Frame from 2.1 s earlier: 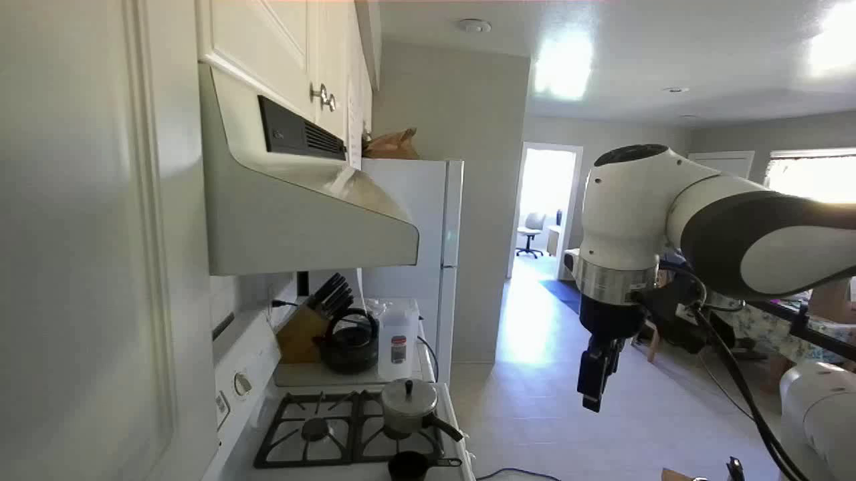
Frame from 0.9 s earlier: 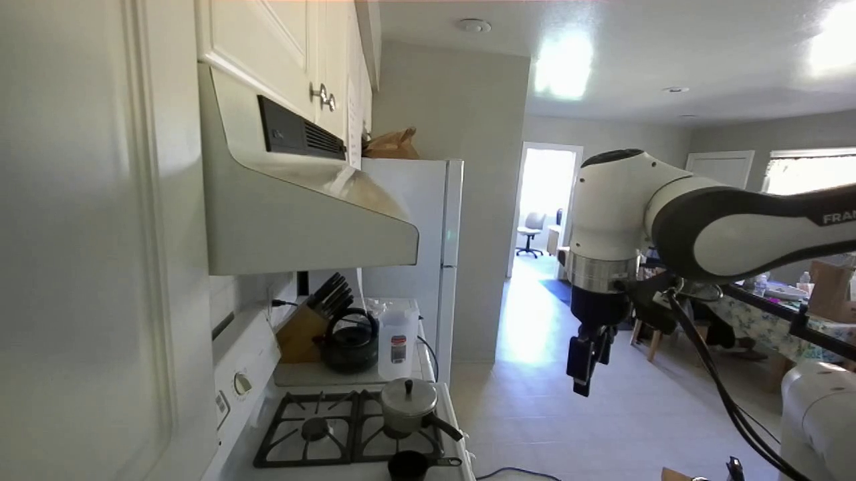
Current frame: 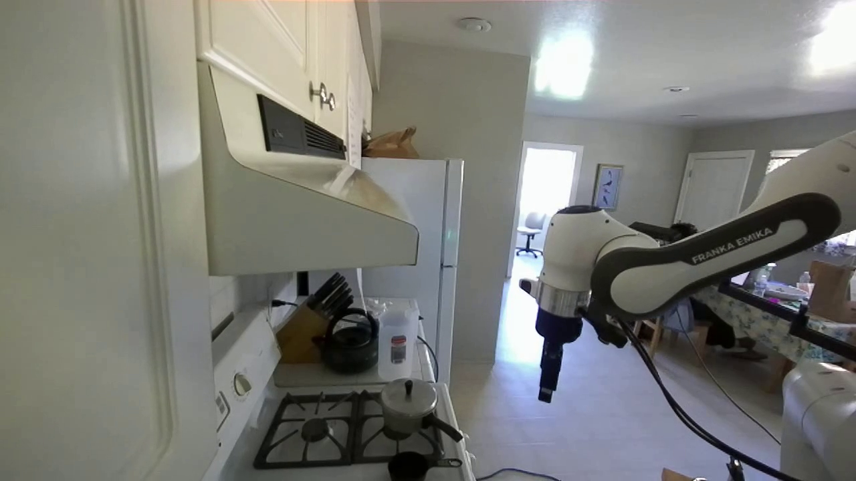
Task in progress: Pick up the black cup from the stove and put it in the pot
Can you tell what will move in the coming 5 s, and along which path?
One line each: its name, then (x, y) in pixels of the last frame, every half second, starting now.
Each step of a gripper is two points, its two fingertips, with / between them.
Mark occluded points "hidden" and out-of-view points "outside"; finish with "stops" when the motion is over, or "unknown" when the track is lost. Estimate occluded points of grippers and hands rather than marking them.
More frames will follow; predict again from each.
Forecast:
gripper: (547, 369)/(543, 396) (544, 399)/(546, 427) (543, 401)/(544, 429) (545, 417)/(544, 446) (529, 431)/(522, 460) (513, 436)/(499, 467) (495, 432)/(479, 467) (480, 438)/(467, 476) (480, 439)/(468, 477) (470, 439)/(458, 477) (465, 445)/outside

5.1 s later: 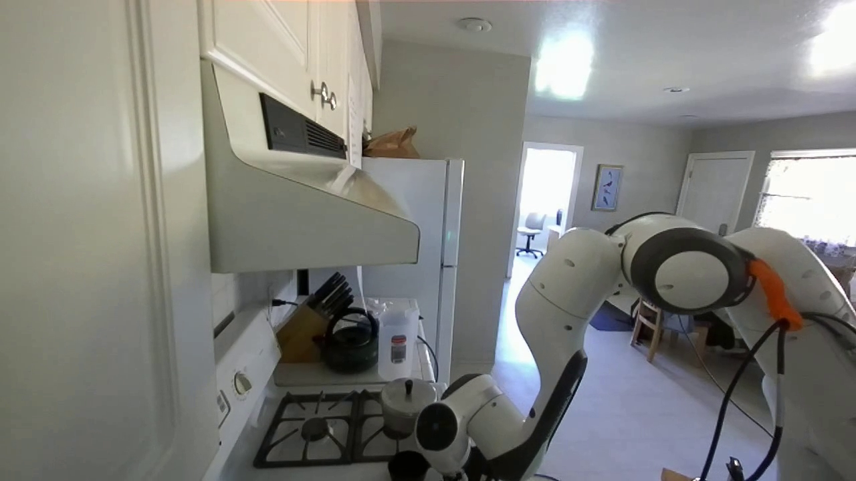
black cup with handle: (412, 466) (412, 466) (412, 465) (413, 452) (401, 442) (386, 447) (379, 453) (374, 456) (346, 467) (326, 477) hidden
gripper: (465, 446)/outside (459, 444)/outside (453, 448)/(445, 472) (449, 460)/(448, 463) (442, 457)/(441, 459) (423, 459)/(421, 462) (418, 461)/(417, 464) (422, 457)/(421, 460) (388, 464)/(388, 467) (367, 453)/(367, 456) (347, 474)/(347, 477)

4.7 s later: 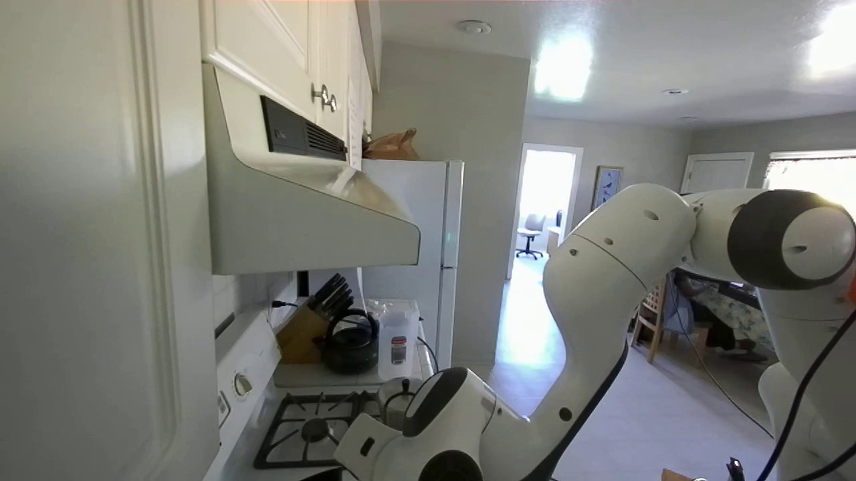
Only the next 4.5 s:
gripper: (362, 456)/(362, 460) outside outside outside outside (307, 479)/outside (345, 453)/outside (412, 429)/(392, 474) (453, 421)/(425, 451) (474, 401)/(450, 421)

